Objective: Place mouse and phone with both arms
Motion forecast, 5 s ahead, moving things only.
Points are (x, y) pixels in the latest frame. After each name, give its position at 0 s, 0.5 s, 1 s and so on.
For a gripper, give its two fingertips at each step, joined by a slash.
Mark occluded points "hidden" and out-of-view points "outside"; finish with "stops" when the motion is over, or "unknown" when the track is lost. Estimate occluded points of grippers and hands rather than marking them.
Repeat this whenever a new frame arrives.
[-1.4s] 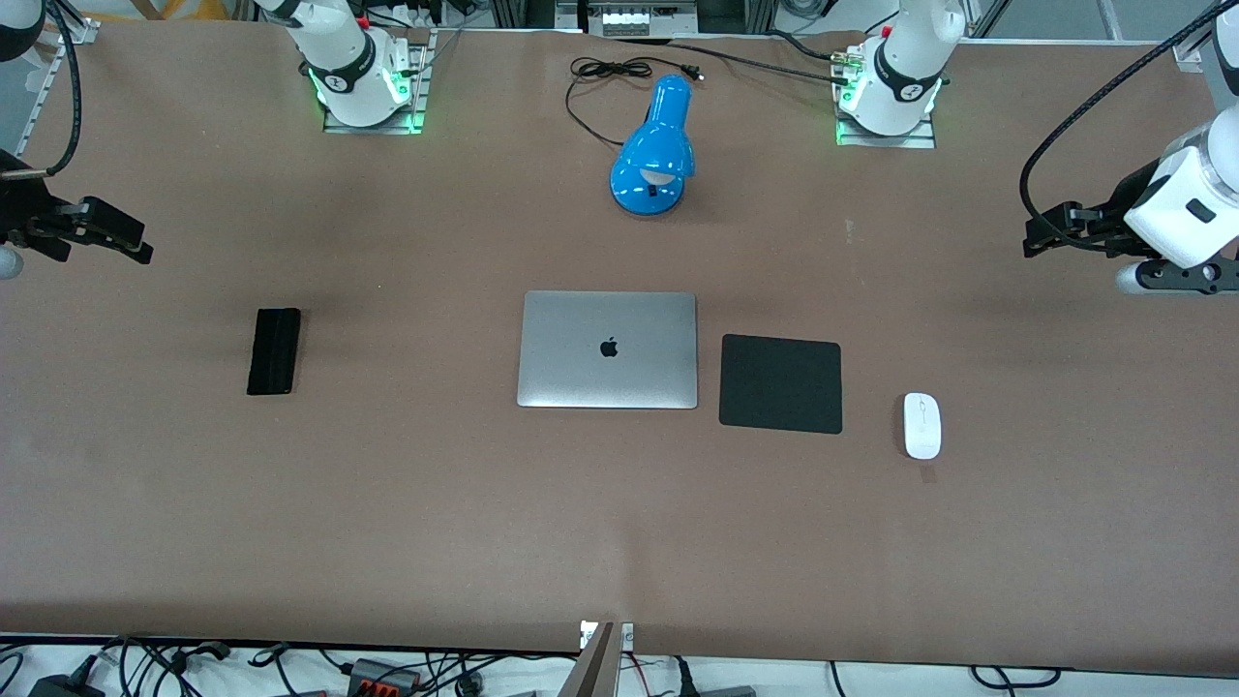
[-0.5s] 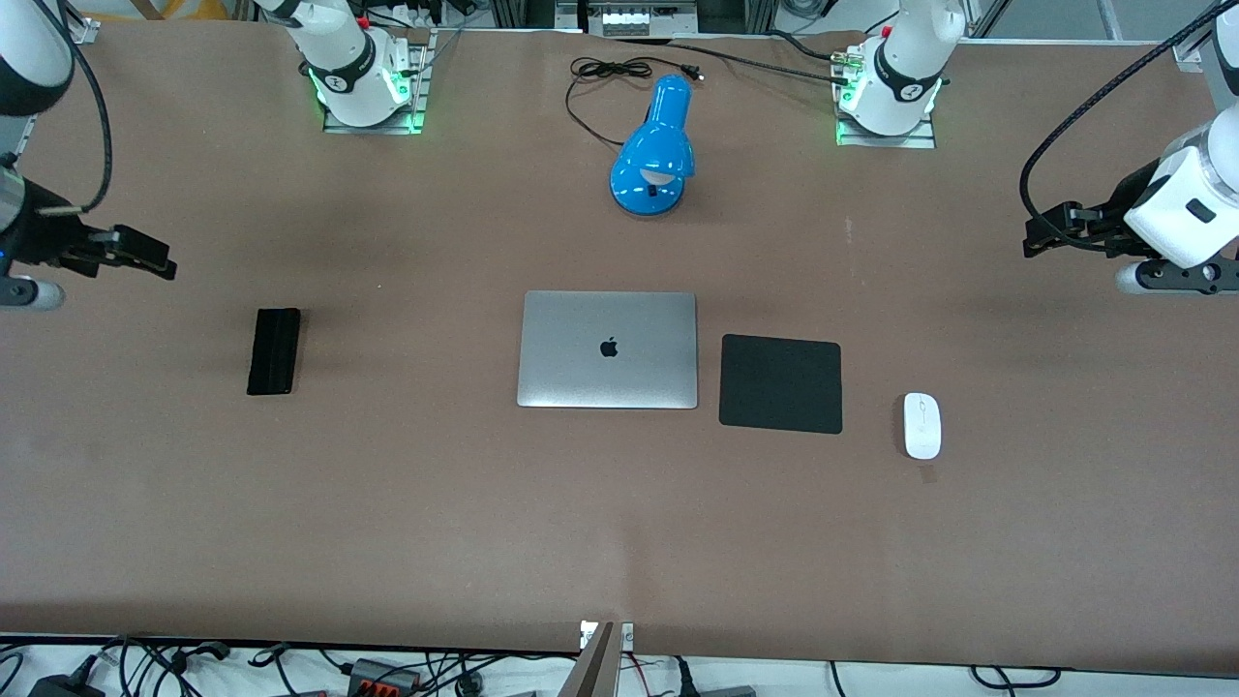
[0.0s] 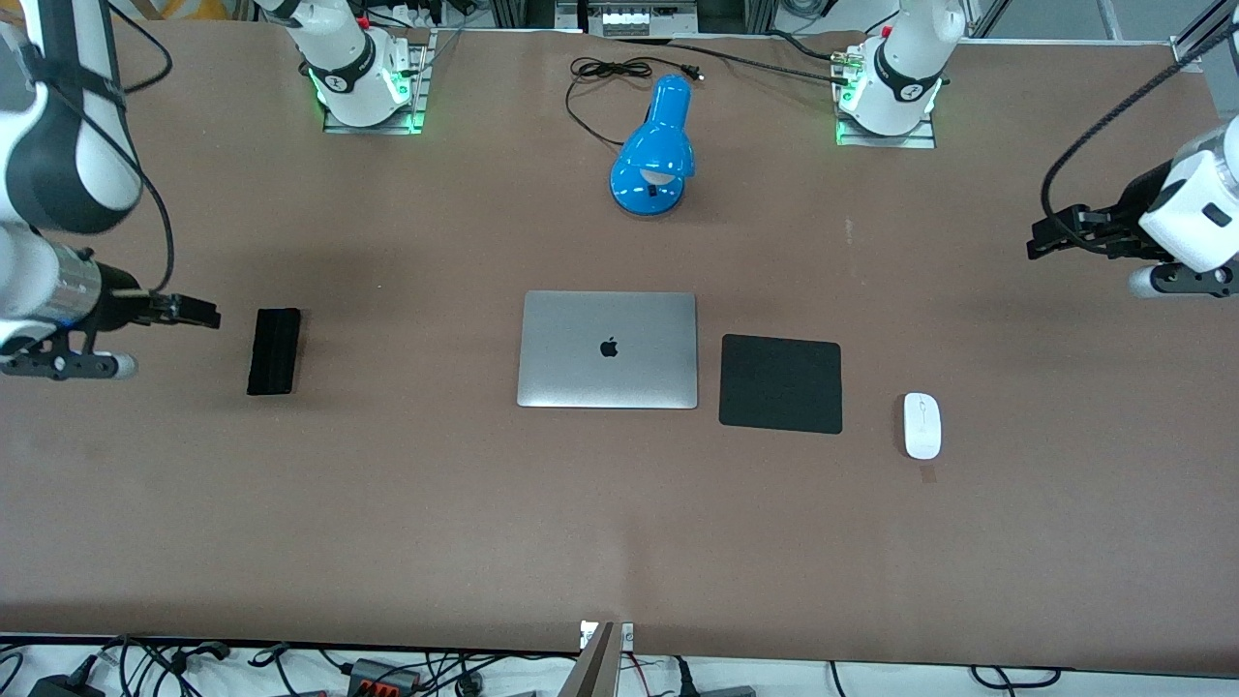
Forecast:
black phone: (275, 350) (275, 350) (275, 350) (275, 350) (275, 350) (275, 350) (275, 350) (275, 350) (280, 352) (329, 359) (447, 354)
white mouse: (922, 426) (922, 426) (922, 426) (922, 426) (922, 426) (922, 426) (920, 426) (898, 423) (802, 394) (792, 387) (792, 389)
robot's left gripper: (1032, 252)/(1105, 252) (1030, 263)/(1100, 262) (1007, 309)/(1072, 307) (941, 415)/(996, 416) (903, 421)/(957, 430) (900, 420)/(951, 428) (902, 421)/(943, 427) (880, 420)/(914, 425) (778, 389)/(811, 393) (776, 384)/(808, 387) (775, 385)/(825, 389)
robot's right gripper: (151, 318)/(214, 320) (190, 353)/(244, 358) (227, 352)/(277, 355) (245, 357)/(293, 357) (251, 352)/(298, 352) (250, 348)/(297, 348) (251, 347)/(298, 346) (254, 347)/(294, 346) (257, 345)/(295, 343) (308, 358)/(350, 353) (423, 351)/(465, 350)

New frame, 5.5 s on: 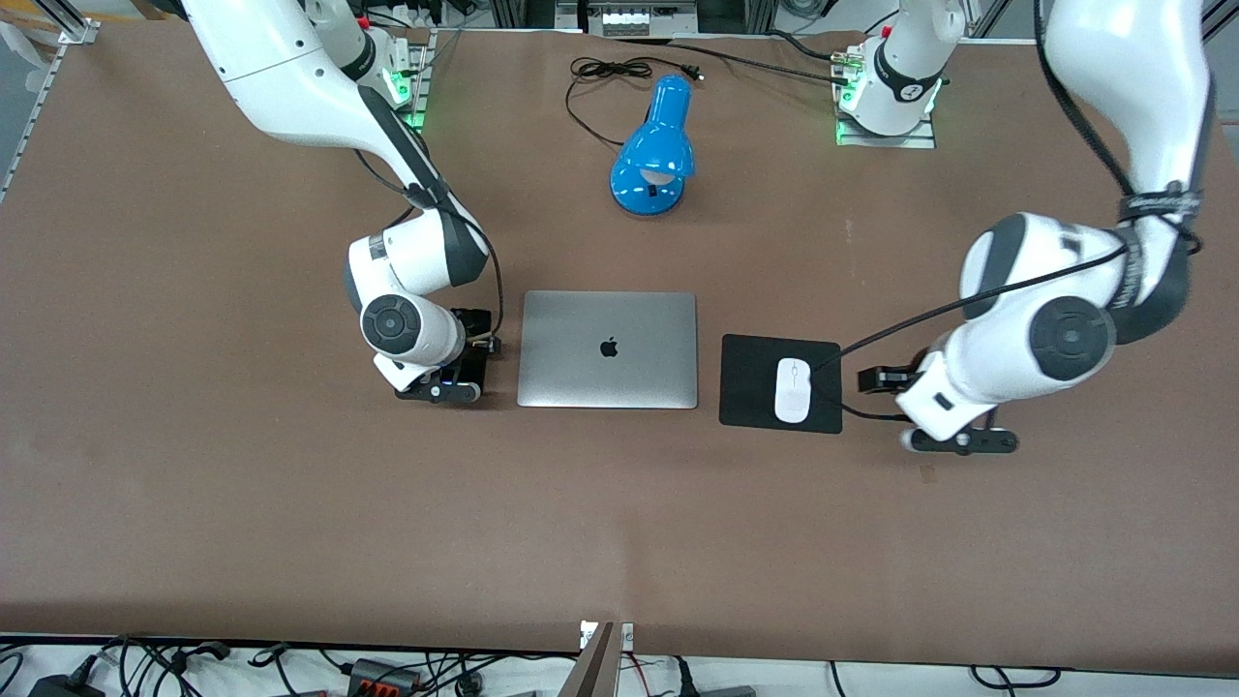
robot's left gripper: (867, 387)/(928, 388) (942, 351)/(1014, 348) (996, 311)/(1073, 304) (968, 278)/(1046, 275) (969, 246)/(1047, 240) (984, 249)/(1057, 242) (993, 252)/(1065, 245) (1001, 253)/(1075, 245) (1010, 254)/(1084, 246) stops
robot's right gripper: (445, 346)/(485, 348) (455, 344)/(495, 344) (438, 353)/(490, 353) (330, 341)/(394, 343) (203, 354)/(271, 361) (70, 333)/(146, 338) (73, 301)/(150, 303) (91, 260)/(166, 261) stops

